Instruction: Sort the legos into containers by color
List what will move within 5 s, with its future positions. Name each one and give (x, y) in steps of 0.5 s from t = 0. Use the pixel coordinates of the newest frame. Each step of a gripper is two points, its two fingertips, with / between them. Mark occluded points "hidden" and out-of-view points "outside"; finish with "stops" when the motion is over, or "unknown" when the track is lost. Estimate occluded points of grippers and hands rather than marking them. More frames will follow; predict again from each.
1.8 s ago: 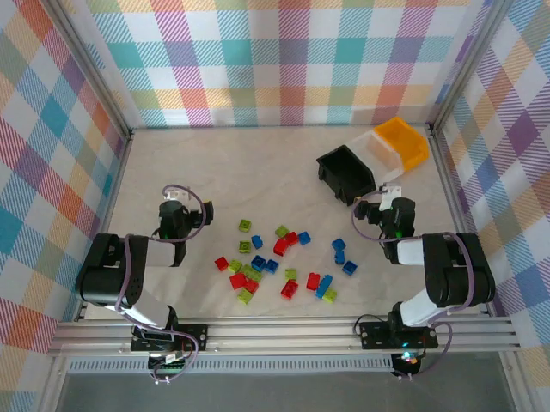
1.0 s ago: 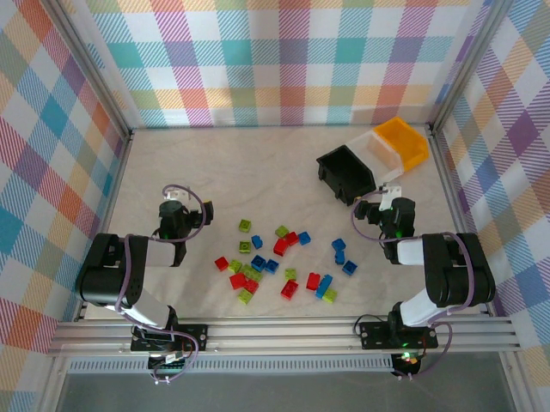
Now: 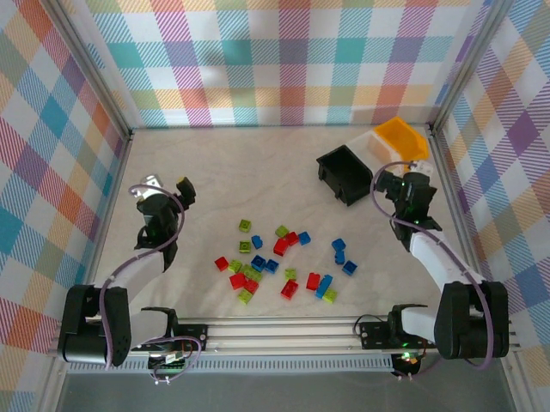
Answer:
black bin: (345, 174) (345, 174) (338, 175) (319, 176) (300, 176) (292, 177) (291, 177) (284, 177) (266, 184) (256, 186) (251, 185)
white bin: (375, 159) (375, 159) (368, 161) (352, 167) (335, 172) (328, 174) (327, 174) (321, 176) (303, 184) (295, 186) (289, 185)
yellow bin: (401, 144) (401, 144) (396, 148) (384, 157) (372, 166) (367, 170) (365, 172) (359, 176) (342, 184) (334, 186) (328, 185)
robot's left gripper: (153, 193)/(180, 180) (149, 190)/(163, 167) (176, 176)/(190, 156) (205, 184)/(219, 167) (207, 188)/(220, 172) (246, 172)/(261, 164) (267, 172)/(277, 171) (265, 174)/(268, 174) (249, 181)/(252, 181) (225, 182)/(227, 182) (227, 182)/(230, 182)
robot's right gripper: (389, 173)/(420, 184) (401, 181)/(417, 203) (332, 169)/(357, 178) (306, 182)/(332, 188) (253, 175)/(278, 178) (309, 172)/(335, 181) (329, 188)/(355, 199) (336, 189)/(362, 201) stops

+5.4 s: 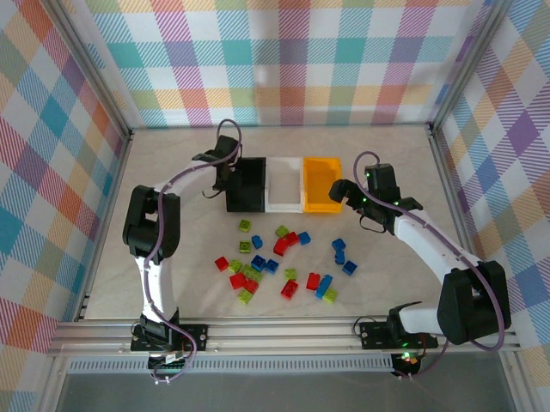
robot's left gripper: (225, 184)/(233, 184) (215, 162)/(243, 156) (214, 203)/(237, 189) (209, 206)/(227, 188) (208, 207)/(226, 187) (207, 200)/(224, 181) (205, 208)/(223, 190) (206, 220)/(227, 206) (207, 259)/(228, 251) (213, 263)/(231, 255) (214, 266)/(224, 262)
robot's right gripper: (335, 191)/(360, 203) (334, 195)/(359, 206) (325, 243)/(350, 245) (330, 244)/(347, 243) (332, 242)/(343, 242) (324, 200)/(334, 200) (316, 175)/(330, 176) (314, 175)/(334, 178) (318, 197)/(337, 200) stops

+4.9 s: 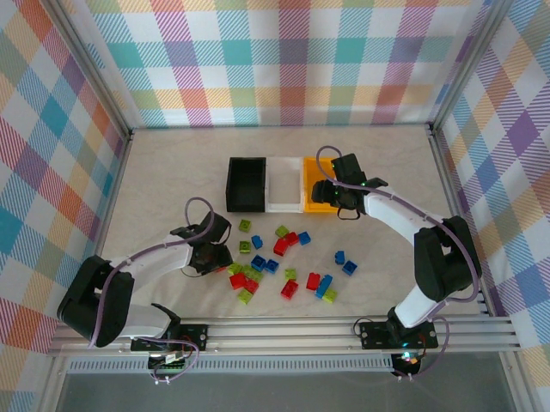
blue lego brick: (339, 257) (339, 257) (339, 257) (339, 257) (340, 257) (340, 257) (340, 257) hidden (324, 184) (313, 197) hidden
red lego brick: (219, 265) (221, 251) hidden (240, 192) stops
robot's left gripper: (214, 266)/(226, 262) (217, 251)/(226, 247) (235, 176)/(243, 173) (234, 177)/(252, 172) (234, 194)/(256, 185) (224, 229)/(249, 216) (214, 224)/(238, 208) (213, 224)/(235, 208) (211, 229)/(233, 214) (218, 234)/(240, 224) (229, 227)/(250, 226)
robot's right gripper: (318, 194)/(337, 198) (318, 194)/(338, 198) (319, 198)/(339, 202) (320, 203)/(341, 207) (330, 229)/(351, 233) (330, 252)/(346, 253) (336, 253)/(342, 253) (323, 202)/(330, 202) (318, 178)/(327, 179) (313, 178)/(330, 180) (313, 198)/(329, 200)

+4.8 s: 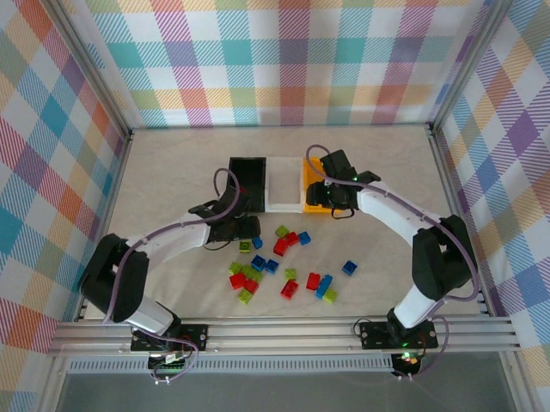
blue lego brick: (350, 268) (350, 268) (350, 268) (350, 268) (350, 268) (350, 268) (350, 268) (347, 259) (339, 236) (332, 213) hidden
robot's left gripper: (231, 231)/(253, 229) (230, 224)/(250, 224) (236, 223)/(249, 224) (247, 214)/(256, 214) (277, 181)/(287, 181) (270, 182)/(293, 181) (247, 210)/(275, 204) (236, 217)/(263, 209) (232, 217)/(259, 209) (226, 215)/(251, 204) (222, 217)/(247, 206)
robot's right gripper: (312, 197)/(329, 199) (315, 193)/(332, 196) (319, 190)/(336, 193) (320, 192)/(337, 195) (324, 204)/(341, 208) (324, 210)/(341, 214) (336, 247)/(356, 252) (338, 262)/(359, 267) (340, 266)/(354, 270) (330, 229)/(341, 232) (317, 183)/(328, 184)

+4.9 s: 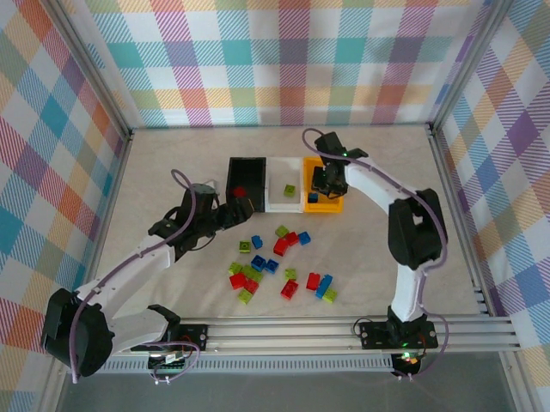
green lego brick: (245, 247) (245, 247) (245, 247) hidden hidden hidden (285, 194) (285, 197) stops
robot's left gripper: (222, 217)/(247, 206) (219, 223)/(244, 212) (233, 236)/(253, 233) (236, 244)/(253, 243) (237, 246)/(247, 246) (265, 186)/(275, 185) (281, 182)/(294, 183) (276, 183)/(299, 183) (242, 223)/(272, 220) (226, 227)/(254, 220) (224, 227)/(252, 219)
robot's right gripper: (318, 186)/(329, 188) (313, 174)/(331, 177) (314, 196)/(332, 199) (316, 197)/(334, 200) (318, 197)/(336, 200) (320, 204)/(337, 208) (321, 207)/(339, 211) (318, 215)/(336, 219) (312, 256)/(330, 256) (298, 243)/(315, 239) (300, 238)/(312, 235)

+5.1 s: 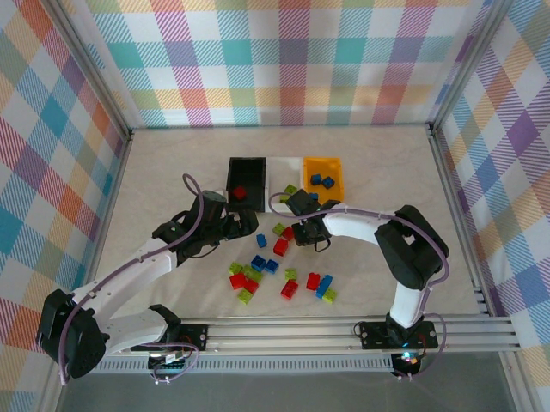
red lego brick: (280, 246) (280, 246) (280, 246) (280, 246) (280, 247) (280, 248) (280, 248) hidden hidden (252, 191) (253, 191)
robot's left gripper: (224, 227)/(252, 219) (223, 228)/(250, 219) (222, 229)/(248, 219) (231, 233)/(254, 228) (252, 236)/(275, 238) (274, 239)/(291, 246) (277, 241)/(285, 245) (264, 217)/(273, 219) (241, 180)/(249, 180) (237, 179)/(259, 177) (221, 207)/(250, 199)
robot's right gripper: (301, 238)/(310, 235) (312, 203)/(321, 202) (318, 180)/(331, 182) (313, 182)/(332, 185) (313, 215)/(331, 215) (321, 223)/(340, 224) (324, 219)/(344, 221) (325, 219)/(345, 220) (324, 219)/(344, 221) (315, 227)/(335, 228) (288, 238)/(306, 233)

